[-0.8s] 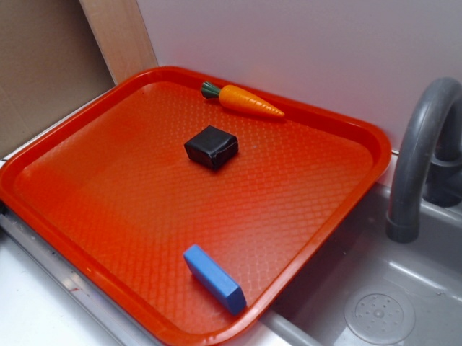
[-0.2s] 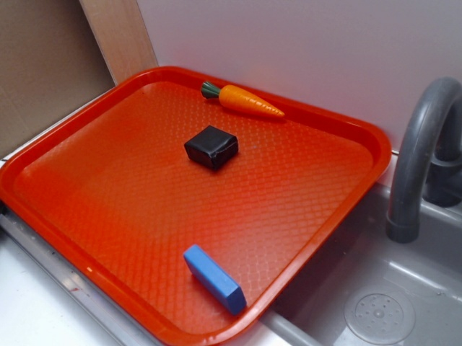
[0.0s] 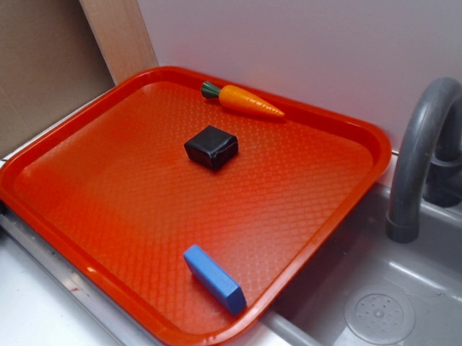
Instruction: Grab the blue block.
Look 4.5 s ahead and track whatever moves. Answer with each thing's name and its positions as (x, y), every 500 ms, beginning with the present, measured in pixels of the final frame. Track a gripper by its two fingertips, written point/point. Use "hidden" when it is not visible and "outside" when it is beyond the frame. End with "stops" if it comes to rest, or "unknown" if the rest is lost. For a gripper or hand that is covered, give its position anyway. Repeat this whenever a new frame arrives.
blue block: (214, 280) (214, 280) (214, 280) (214, 280) (214, 280) (218, 277) (217, 268) (198, 229) (130, 115) (72, 35)
robot's right gripper: outside (38, 24)/(33, 59) (131, 72)/(104, 118) (193, 132)/(159, 180) (213, 188)/(173, 236) (238, 230)/(198, 276) (250, 240)/(223, 270) (225, 221)/(210, 245) (149, 102)/(151, 120) (62, 24)/(75, 35)

